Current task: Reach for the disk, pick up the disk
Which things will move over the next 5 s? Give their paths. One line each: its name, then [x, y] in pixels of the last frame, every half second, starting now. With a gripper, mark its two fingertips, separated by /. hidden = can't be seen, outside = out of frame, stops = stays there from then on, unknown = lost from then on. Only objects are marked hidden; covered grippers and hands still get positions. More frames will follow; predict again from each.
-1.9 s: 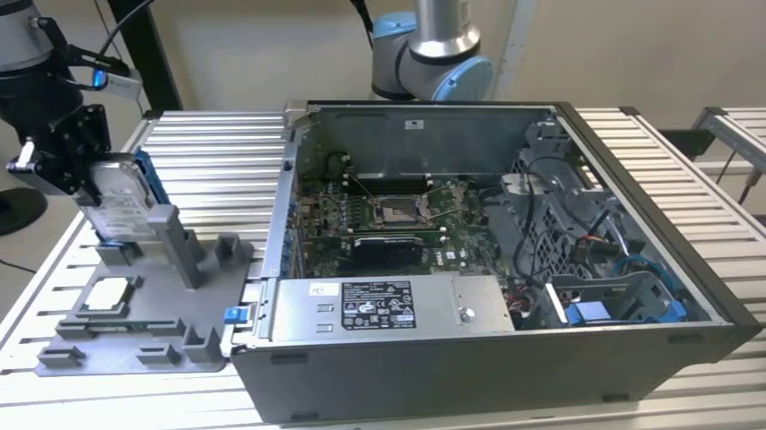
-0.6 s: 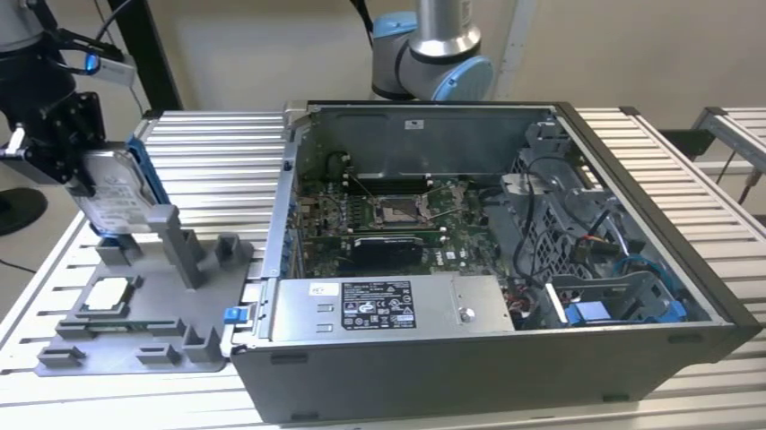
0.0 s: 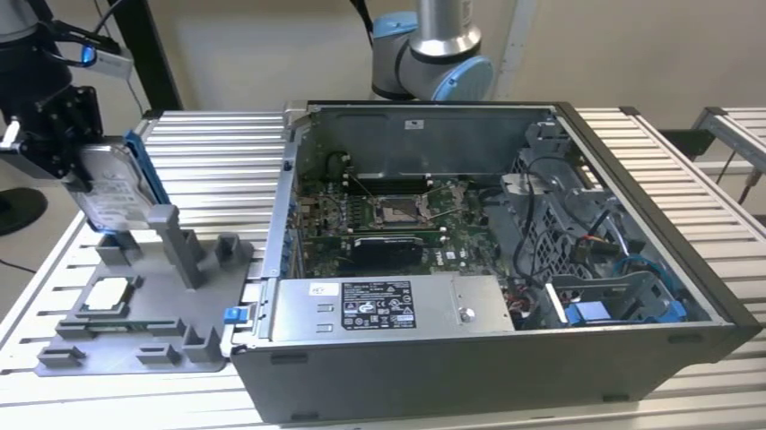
hard disk in blue caddy: [116, 186] [114, 182] [111, 178] [109, 173] [107, 169] [104, 164] [101, 159] [98, 154] [95, 149] [92, 145] [89, 140]
gripper: [92, 183]/[92, 183] [90, 180]/[90, 180] [87, 175]/[87, 175] [84, 170]/[84, 170] [81, 166]/[81, 166] [78, 161]/[78, 161] [75, 156]/[75, 156] [72, 151]/[72, 151] [69, 146]/[69, 146] [66, 141]/[66, 141] [63, 137]/[63, 137]

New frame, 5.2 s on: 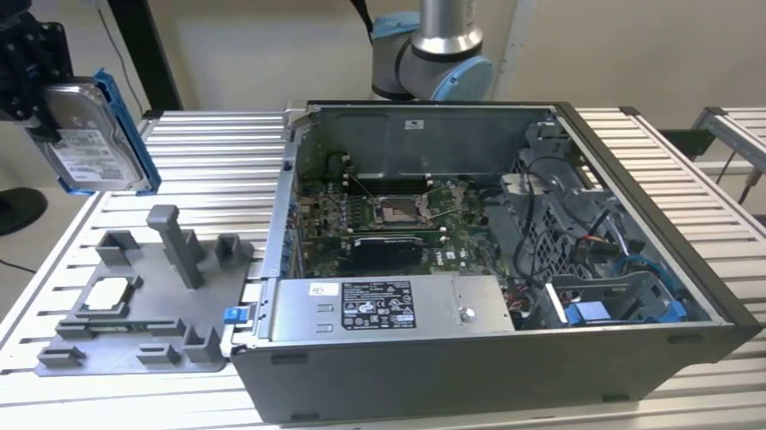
hard disk in blue caddy: [87, 137] [86, 134] [83, 130] [80, 125] [79, 122] [76, 118] [74, 115] [69, 106] [63, 97] [59, 89] [54, 82]
gripper: [62, 135]/[62, 135] [59, 130]/[59, 130] [57, 127]/[57, 127] [55, 123]/[55, 123] [52, 119]/[52, 119] [51, 116]/[51, 116] [48, 111]/[48, 111] [43, 104]/[43, 104] [37, 95]/[37, 95] [31, 84]/[31, 84] [25, 74]/[25, 74]

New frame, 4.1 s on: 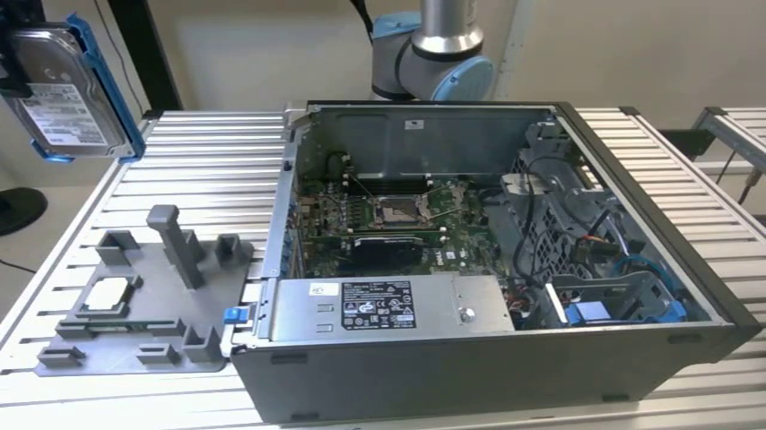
hard disk in blue caddy: [62, 96] [58, 88] [53, 80] [48, 73] [44, 66] [42, 62] [40, 59] [41, 59] [42, 59] [48, 59] [56, 59]
gripper: [36, 92]/[36, 92] [30, 82]/[30, 82] [24, 72]/[24, 72] [18, 63]/[18, 63] [13, 55]/[13, 55] [9, 49]/[9, 49] [9, 48]/[9, 48] [9, 48]/[9, 48] [10, 48]/[10, 48] [16, 48]/[16, 48] [25, 48]/[25, 48]

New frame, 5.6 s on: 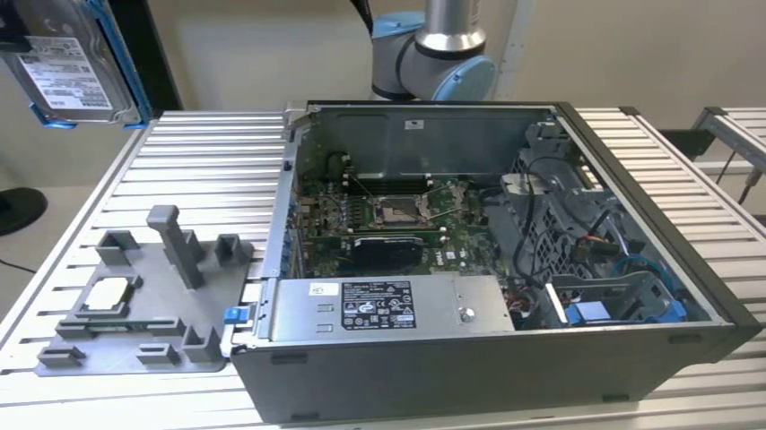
hard disk in blue caddy: [66, 59] [76, 59] [83, 59] [89, 59] [95, 59] [99, 59] [102, 59] [107, 59] [116, 59] [127, 59] [138, 59]
gripper: [36, 48]/[36, 48] [46, 47]/[46, 47] [55, 47]/[55, 47] [61, 47]/[61, 47] [66, 47]/[66, 47] [71, 47]/[71, 47] [74, 47]/[74, 47] [78, 47]/[78, 47] [88, 47]/[88, 47] [99, 47]/[99, 47] [110, 47]/[110, 47]

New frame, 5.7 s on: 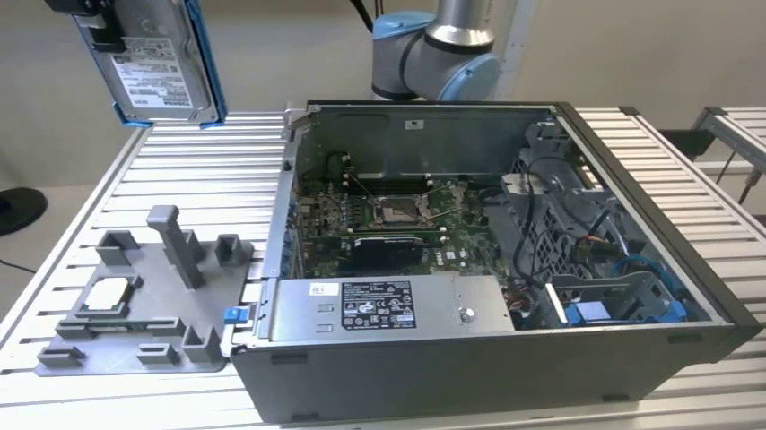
hard disk in blue caddy: [153, 59] [165, 59] [177, 59] [189, 59] [201, 59] [213, 59] [226, 59] [237, 59] [248, 59] [261, 59] [275, 59]
gripper: [127, 47]/[127, 47] [141, 47]/[141, 47] [155, 47]/[155, 47] [169, 46]/[169, 46] [182, 46]/[182, 46] [195, 46]/[195, 46] [209, 46]/[209, 46] [222, 46]/[222, 46] [235, 46]/[235, 46] [247, 46]/[247, 46] [260, 46]/[260, 46]

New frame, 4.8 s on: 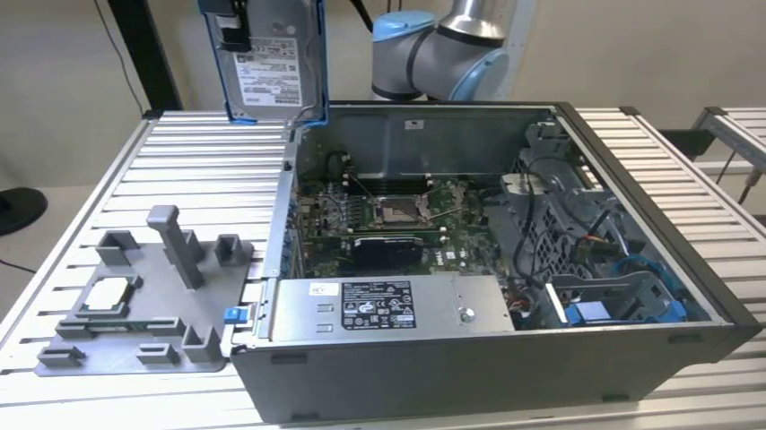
hard disk in blue caddy: [269, 59] [283, 59] [298, 59] [310, 59] [321, 59] [331, 59] [342, 59] [352, 59] [363, 59] [375, 59] [387, 59]
gripper: [255, 46]/[255, 46] [268, 46]/[268, 46] [285, 46]/[285, 46] [297, 46]/[297, 46] [308, 46]/[308, 46] [319, 46]/[319, 46] [330, 46]/[330, 46] [341, 46]/[341, 46] [352, 45]/[352, 45] [364, 45]/[364, 45] [375, 45]/[375, 45]

